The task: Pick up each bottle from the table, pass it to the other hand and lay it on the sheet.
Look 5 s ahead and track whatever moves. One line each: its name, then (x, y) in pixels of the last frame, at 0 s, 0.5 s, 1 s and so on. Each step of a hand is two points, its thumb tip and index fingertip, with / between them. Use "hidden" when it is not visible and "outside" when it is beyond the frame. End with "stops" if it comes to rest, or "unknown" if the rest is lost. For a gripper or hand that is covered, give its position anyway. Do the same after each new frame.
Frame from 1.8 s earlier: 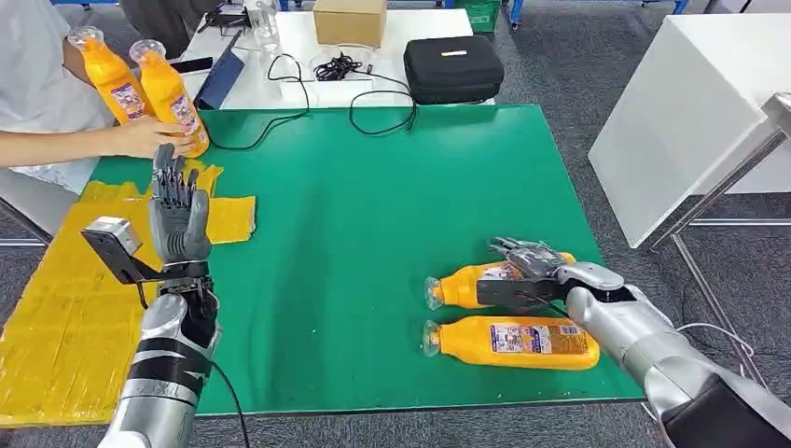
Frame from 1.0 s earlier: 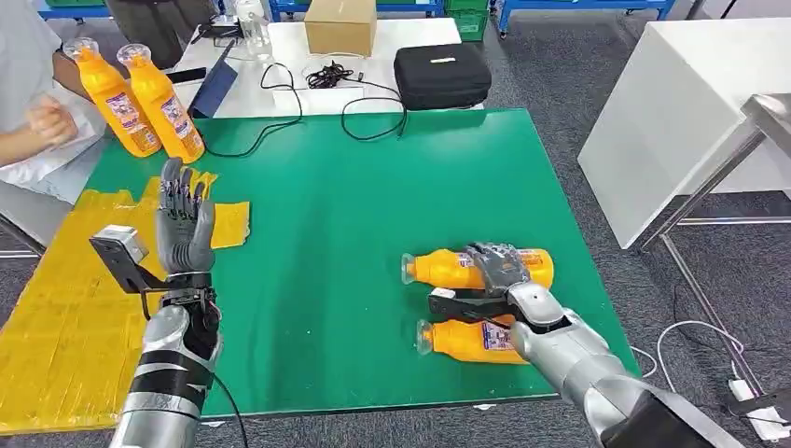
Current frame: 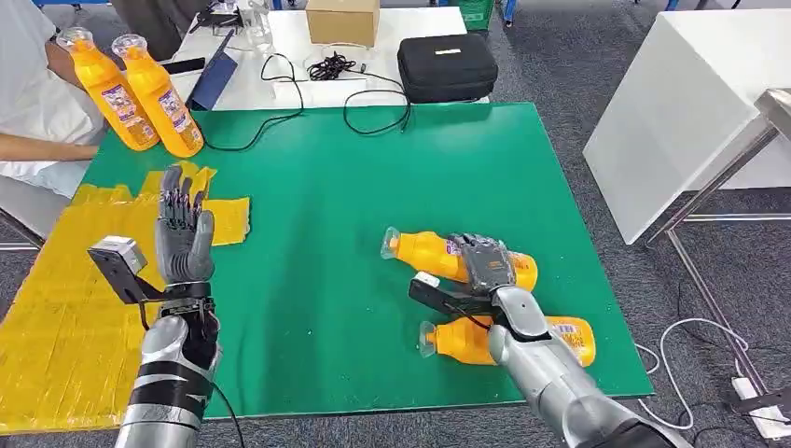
orange juice bottle: (463, 260) (484, 204) (443, 197) (391, 204) (325, 230) (309, 236) (308, 236) (303, 238) (307, 239) (267, 227) (200, 233)
left robot hand: (208, 213)/(173, 168) (261, 239)/(248, 173) (320, 258)/(316, 177) (347, 263)/(347, 175) (325, 247)/(322, 165) (319, 246)/(315, 166) (321, 248)/(314, 170) (315, 246)/(309, 198) (320, 251)/(311, 199) (289, 227)/(263, 190) (242, 240)/(208, 201)
right robot hand: (455, 276)/(452, 238) (471, 228)/(501, 189) (428, 223)/(462, 184) (381, 235)/(411, 188) (329, 270)/(341, 208) (316, 279)/(327, 213) (316, 280)/(328, 214) (310, 281)/(323, 217) (308, 282)/(339, 219) (331, 275)/(373, 188) (386, 278)/(432, 196)
person's hand: (99, 146)/(110, 151) (101, 141)/(112, 146) (101, 141)/(112, 146) (101, 141)/(112, 146) (101, 141)/(112, 146) (105, 129)/(117, 134) (111, 108)/(124, 114) (198, 22)/(229, 11) (263, 35)/(282, 32) (297, 52)/(314, 47) outside

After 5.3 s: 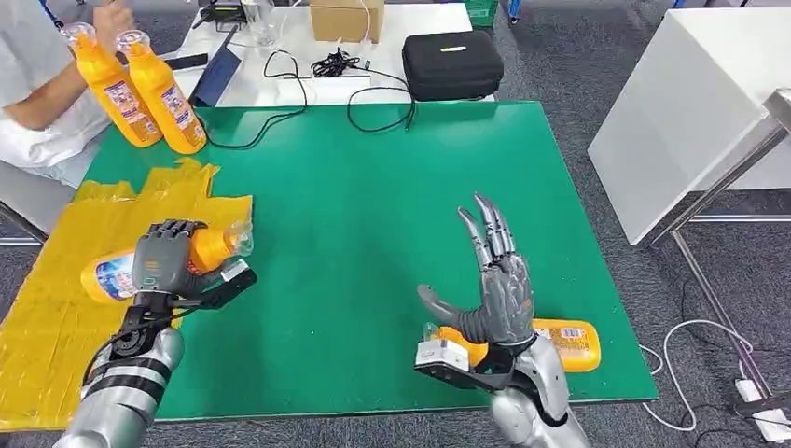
orange juice bottle: (164, 262) (177, 267) (178, 264) (165, 253) (102, 202) (71, 151) (81, 123) stops
orange juice bottle: (517, 344) (517, 344) (517, 344) (517, 344) (517, 344) (517, 344) (517, 341) (517, 333) (517, 326) (489, 297) (469, 267)
left robot hand: (210, 270)/(200, 224) (205, 277)/(204, 233) (191, 253)/(154, 217) (188, 233)/(127, 204) (205, 231)/(146, 198) (219, 231)/(161, 194) (226, 233)/(171, 196) (233, 238)/(181, 200) (240, 243)/(191, 205) (259, 244)/(218, 205) (286, 247)/(254, 201)
right robot hand: (420, 288)/(460, 209) (445, 309)/(453, 229) (487, 343)/(474, 262) (520, 378)/(497, 289) (574, 408)/(548, 317) (594, 422)/(569, 334) (571, 407)/(551, 329) (559, 382)/(545, 315) (546, 357)/(539, 301) (518, 328)/(514, 277) (495, 307)/(500, 255)
person's hand: (119, 6)/(129, 12) (105, 116)/(113, 129) (106, 137)/(111, 153) (106, 202)/(101, 230) (78, 168)/(100, 199) (77, 150)/(107, 175) (98, 147)/(117, 160) (95, 132)/(111, 144) (92, 117)/(106, 127) (95, 134)/(109, 142) (96, 144)/(111, 151)

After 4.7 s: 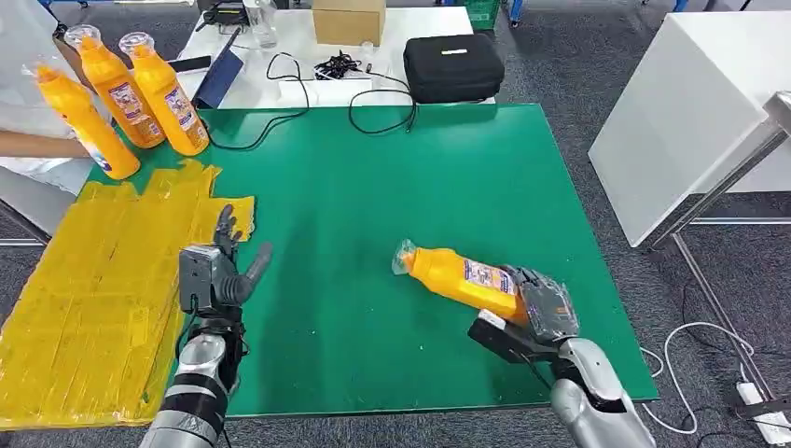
orange juice bottle: (476, 283) (464, 253) (442, 216) (388, 205) (342, 219) (299, 243) (294, 247) (288, 252) (275, 244) (260, 233) (232, 225)
left robot hand: (268, 244)/(230, 205) (302, 250)/(278, 199) (344, 261)/(347, 198) (353, 260)/(353, 197) (331, 254)/(332, 193) (314, 254)/(320, 194) (313, 256)/(317, 206) (312, 258)/(313, 218) (303, 249)/(290, 218) (292, 236)/(262, 215) (269, 229)/(221, 209)
right robot hand: (506, 317)/(502, 266) (487, 297)/(497, 245) (457, 268)/(475, 216) (398, 258)/(422, 203) (353, 274)/(375, 216) (321, 297)/(334, 232) (319, 301)/(330, 236) (317, 305)/(325, 239) (313, 312)/(330, 239) (308, 321)/(338, 237) (338, 317)/(378, 224)

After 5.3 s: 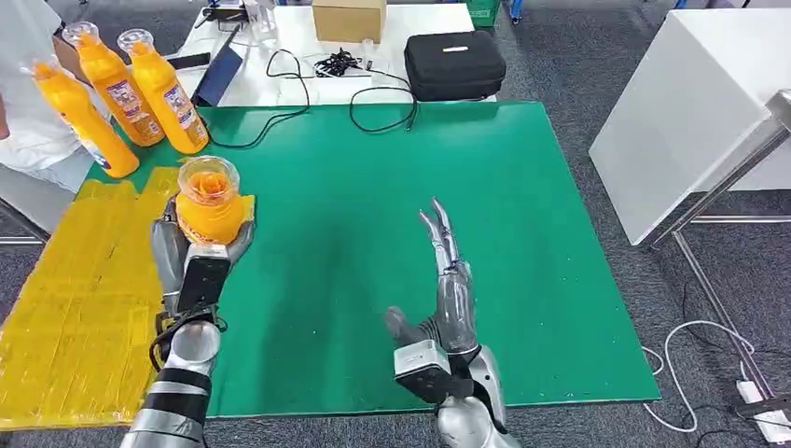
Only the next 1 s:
orange juice bottle: (209, 220) (205, 236) (180, 253)
left robot hand: (251, 224)/(185, 198) (232, 256)/(220, 199) (206, 268)/(200, 220)
right robot hand: (391, 311)/(420, 212) (434, 308)/(454, 205) (465, 306)/(497, 210)

